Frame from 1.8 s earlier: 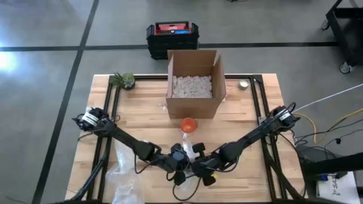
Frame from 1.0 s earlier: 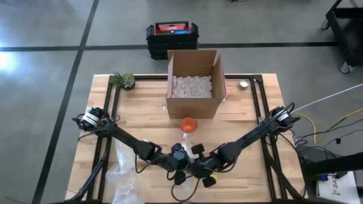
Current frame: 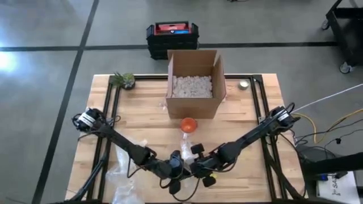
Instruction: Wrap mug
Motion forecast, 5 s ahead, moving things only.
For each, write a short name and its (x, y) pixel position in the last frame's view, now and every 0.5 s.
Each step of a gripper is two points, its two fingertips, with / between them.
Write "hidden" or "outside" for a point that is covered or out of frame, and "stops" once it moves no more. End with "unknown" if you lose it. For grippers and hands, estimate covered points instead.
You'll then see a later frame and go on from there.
left gripper: (186, 163)/(184, 170) (185, 160)/(184, 163) (185, 159)/(183, 162) (177, 150)/(183, 158) (182, 156)/(187, 162) (189, 163)/(190, 165) (192, 164)/(192, 167) (186, 160)/(188, 165) (186, 155)/(189, 160) (188, 157)/(190, 160) (190, 162)/(190, 164)

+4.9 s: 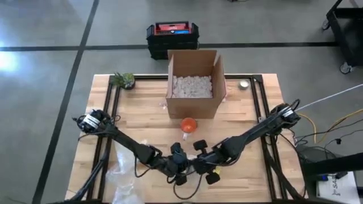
bubble wrap sheet: (192, 171) (193, 171) (195, 171) (197, 171) (197, 170) (196, 168) (195, 168) (195, 168) (196, 168) stops
left gripper: (189, 162)/(190, 164) (191, 163)/(191, 165) (192, 164)/(193, 166) (194, 165)/(194, 167) (195, 165)/(195, 167) (195, 165)/(195, 167) (192, 164)/(192, 169) (183, 159)/(187, 166) (190, 163)/(191, 167) (196, 165)/(196, 168) (196, 165)/(196, 168)
right gripper: (189, 162)/(190, 164) (191, 162)/(193, 167) (193, 163)/(196, 169) (198, 168)/(201, 175) (200, 174)/(204, 181) (195, 170)/(197, 175) (192, 167)/(194, 169) (192, 167)/(193, 169) (192, 167)/(193, 169) (198, 163)/(199, 166) (193, 164)/(194, 166)

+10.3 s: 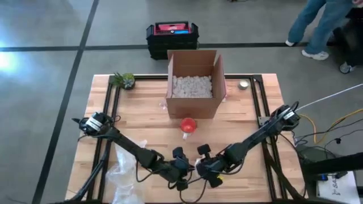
right gripper: (196, 165)/(197, 167) (196, 165)/(197, 168) (198, 164)/(200, 169) (196, 168)/(198, 171) (199, 165)/(202, 169) (200, 170)/(202, 174) (196, 168)/(198, 171) (195, 164)/(197, 168) (197, 162)/(199, 167) (199, 160)/(201, 167) (201, 158)/(204, 167)

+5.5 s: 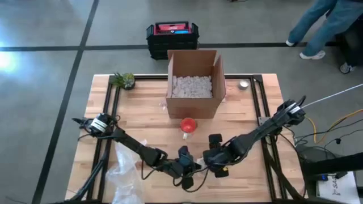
yellow mug: (202, 168) (202, 168) (202, 161) (199, 123) (197, 86) (197, 74) (196, 87) stops
bubble wrap sheet: (203, 167) (203, 167) (202, 160) (199, 124) (196, 88) (196, 74) (193, 87) stops
left gripper: (201, 165)/(201, 168) (200, 167)/(200, 170) (199, 169)/(199, 171) (197, 170)/(197, 173) (196, 172)/(195, 174) (195, 171)/(195, 173) (195, 171)/(195, 173) (194, 170)/(194, 172) (193, 169)/(193, 171) (185, 165)/(185, 168) (165, 155)/(169, 160)
right gripper: (204, 157)/(206, 167) (203, 159)/(206, 166) (203, 154)/(205, 159) (205, 119)/(206, 124) (206, 84)/(206, 88) (199, 73)/(200, 76) (195, 81)/(198, 84) (203, 76)/(207, 81) (212, 74)/(214, 83) (216, 103)/(215, 117) (210, 144)/(213, 156)

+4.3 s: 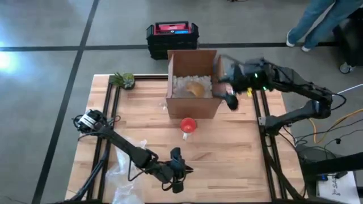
bubble wrap sheet: (126, 172) (126, 172) (126, 172) (126, 172) (126, 172) (126, 172) (126, 172) (126, 172) (139, 171) (155, 172) (163, 172)
left gripper: (193, 169)/(193, 171) (172, 158)/(174, 162) (154, 150)/(162, 157) (147, 146)/(158, 154) (144, 147)/(155, 155) (134, 146)/(144, 154) (134, 147)/(144, 154) (137, 151)/(139, 152) (152, 149)/(154, 151) (179, 155)/(181, 157) (176, 161)/(182, 168)
right gripper: (217, 81)/(213, 95) (214, 137)/(217, 149) (204, 155)/(208, 166) (197, 167)/(200, 177) (195, 168)/(198, 178) (195, 168)/(198, 178) (196, 166)/(199, 176) (196, 165)/(200, 175) (195, 165)/(199, 175) (193, 163)/(196, 172) (195, 162)/(198, 170)

